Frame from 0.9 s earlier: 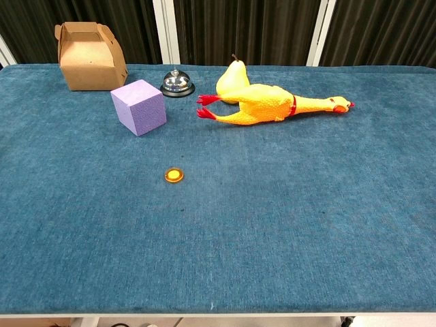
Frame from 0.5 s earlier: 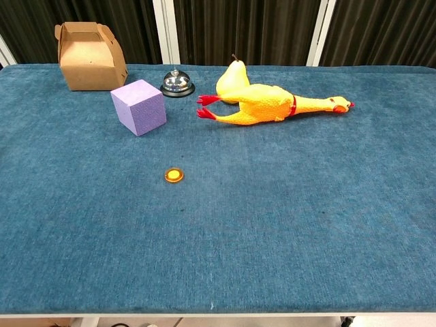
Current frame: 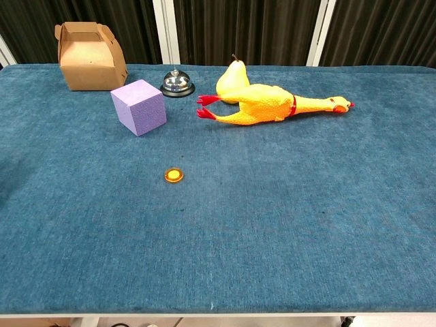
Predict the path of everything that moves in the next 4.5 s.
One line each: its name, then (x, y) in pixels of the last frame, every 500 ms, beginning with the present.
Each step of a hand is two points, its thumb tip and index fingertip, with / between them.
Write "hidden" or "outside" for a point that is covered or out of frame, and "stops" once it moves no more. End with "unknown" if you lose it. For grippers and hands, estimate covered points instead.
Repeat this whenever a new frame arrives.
small orange disc with yellow centre: (174, 175) (174, 175) (174, 175) (174, 175) (174, 175) (174, 175) (174, 175) (174, 175) (159, 149) (106, 53)
white robot hand with black fingers: outside (59, 202)/(99, 114) (127, 197)/(161, 139) (158, 192)/(186, 150) (174, 187)/(197, 156) (165, 182)/(185, 158) (163, 180)/(175, 163) (166, 180)/(177, 166) (151, 153)/(162, 141) outside

